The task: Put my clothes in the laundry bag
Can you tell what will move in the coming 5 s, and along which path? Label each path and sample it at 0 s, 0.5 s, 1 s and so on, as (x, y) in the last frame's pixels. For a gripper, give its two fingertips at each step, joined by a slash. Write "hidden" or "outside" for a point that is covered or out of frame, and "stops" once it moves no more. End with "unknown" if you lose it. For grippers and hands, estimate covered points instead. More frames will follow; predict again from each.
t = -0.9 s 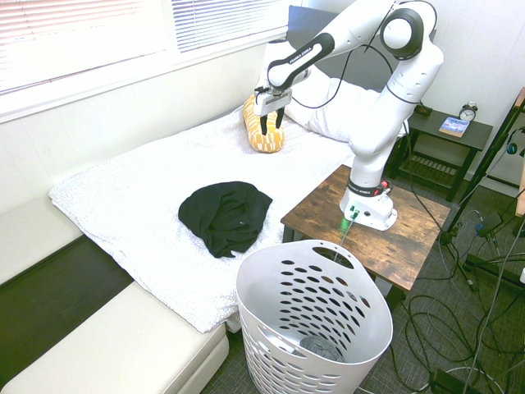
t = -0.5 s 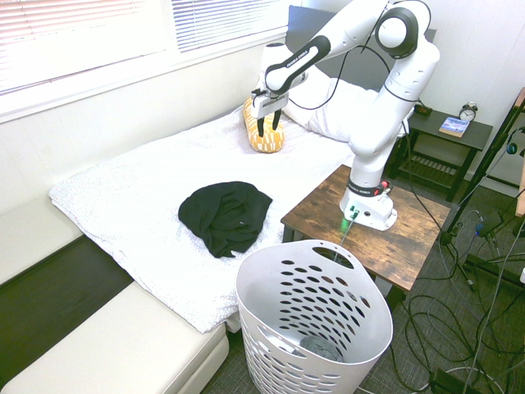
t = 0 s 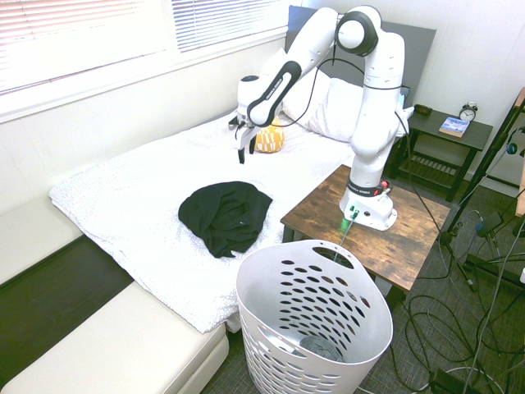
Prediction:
black garment: (226, 216) (226, 216) (226, 218) (226, 218) (226, 219) (226, 219) (226, 219) (223, 213) (226, 202) (259, 194) (287, 223)
robot gripper: (242, 163)/(251, 154) (237, 201)/(240, 191) (248, 218)/(248, 207) (248, 218)/(248, 207) (248, 216)/(248, 209) (248, 213)/(248, 211) (247, 207)/(247, 206) (234, 182)/(235, 180) (228, 156)/(228, 154) (261, 127)/(261, 125) (300, 161)/(298, 159)

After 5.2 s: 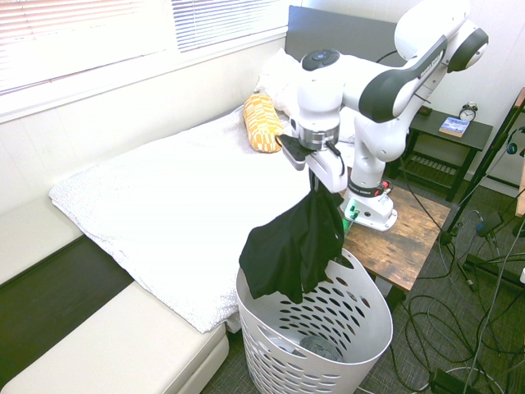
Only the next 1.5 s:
black garment: (295, 248) (305, 279) (307, 307) (310, 335)
robot gripper: (317, 197)/(315, 195) (332, 234)/(330, 231) (330, 240)/(326, 234) (326, 244)/(319, 233)

